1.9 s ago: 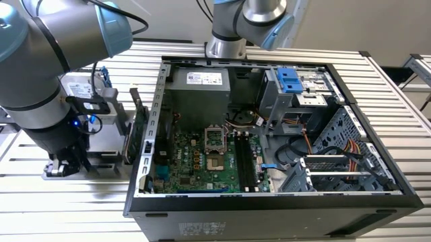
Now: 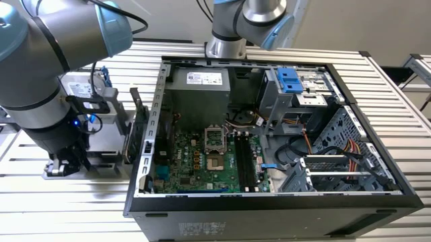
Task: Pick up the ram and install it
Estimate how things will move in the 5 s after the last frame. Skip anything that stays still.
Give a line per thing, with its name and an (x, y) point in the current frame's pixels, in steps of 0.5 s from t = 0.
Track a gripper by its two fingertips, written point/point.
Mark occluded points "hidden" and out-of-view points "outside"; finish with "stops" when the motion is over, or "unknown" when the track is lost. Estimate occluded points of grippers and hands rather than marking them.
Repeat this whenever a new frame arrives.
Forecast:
RAM stick: (82, 169) (81, 167) (80, 166) (79, 165) (78, 164) (77, 162) (75, 161) (75, 159) (73, 158) (72, 157) (71, 156)
gripper: (84, 168)/(84, 168) (84, 167)/(84, 167) (83, 166)/(83, 166) (82, 165)/(82, 165) (81, 164)/(81, 164) (80, 162)/(80, 162) (79, 161)/(79, 161) (78, 160)/(78, 160) (77, 159)/(77, 159) stops

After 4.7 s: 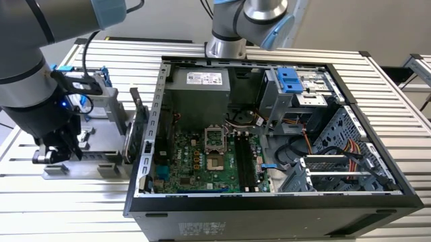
RAM stick: (71, 157) (70, 155) (69, 154) (68, 153) (67, 151) (65, 150) (64, 149) (63, 147) (62, 146) (61, 144) (59, 143)
gripper: (76, 157)/(76, 157) (75, 156)/(75, 156) (74, 155)/(74, 155) (73, 153)/(73, 153) (72, 152)/(72, 152) (71, 150)/(71, 150) (70, 149)/(70, 149) (68, 147)/(68, 147) (68, 146)/(68, 146) (66, 145)/(66, 145) (65, 143)/(65, 143)

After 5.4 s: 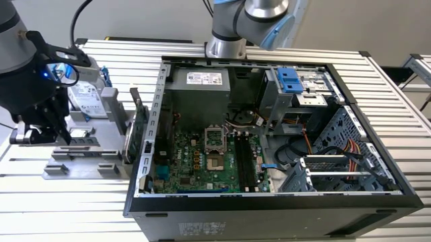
RAM stick: (58, 141) (57, 139) (55, 138) (54, 136) (53, 134) (51, 132) (50, 131) (49, 129) (48, 127) (46, 126) (45, 124)
gripper: (64, 142)/(64, 142) (63, 140)/(63, 140) (62, 139)/(62, 139) (61, 137)/(61, 137) (60, 136)/(60, 136) (57, 133)/(57, 133) (56, 131)/(56, 131) (55, 129)/(55, 129) (53, 127)/(53, 127) (52, 126)/(52, 126) (51, 124)/(51, 124)

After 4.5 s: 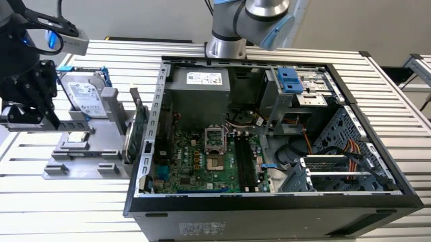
RAM stick: (46, 126) (45, 124) (43, 122) (42, 120) (41, 119) (39, 117) (38, 116) (37, 114) stops
gripper: (52, 126)/(52, 126) (51, 124)/(51, 124) (50, 122)/(50, 122) (48, 120)/(48, 120) (47, 119)/(47, 119) (45, 117)/(45, 117) (44, 116)/(44, 116) (43, 114)/(43, 114) (42, 113)/(42, 113) stops

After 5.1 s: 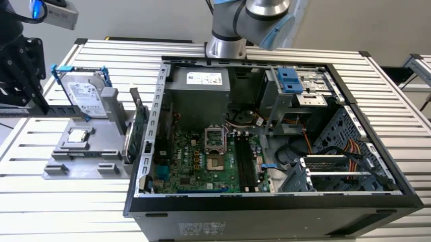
RAM stick: (36, 112) (38, 112) (40, 112) (42, 112) (46, 112) (51, 112) (55, 112) (59, 112) (64, 112) (68, 112) (73, 112)
gripper: (41, 111)/(41, 111) (41, 111)/(41, 111) (45, 111)/(45, 111) (49, 111)/(49, 111) (53, 111)/(53, 111) (57, 111)/(57, 111) (62, 111)/(62, 111) (67, 111)/(67, 111) (70, 111)/(70, 111) (75, 111)/(75, 111) (80, 111)/(80, 111)

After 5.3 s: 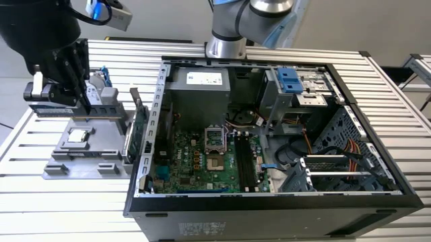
RAM stick: (77, 112) (81, 112) (86, 112) (90, 112) (94, 112) (97, 112) (102, 112) (106, 112) (110, 112) (114, 112) (119, 112)
gripper: (84, 111)/(84, 111) (89, 111)/(89, 111) (93, 111)/(93, 111) (96, 111)/(96, 111) (100, 111)/(100, 111) (104, 111)/(104, 111) (108, 111)/(108, 111) (113, 112)/(113, 112) (117, 112)/(117, 112) (121, 112)/(121, 112) (125, 112)/(125, 112)

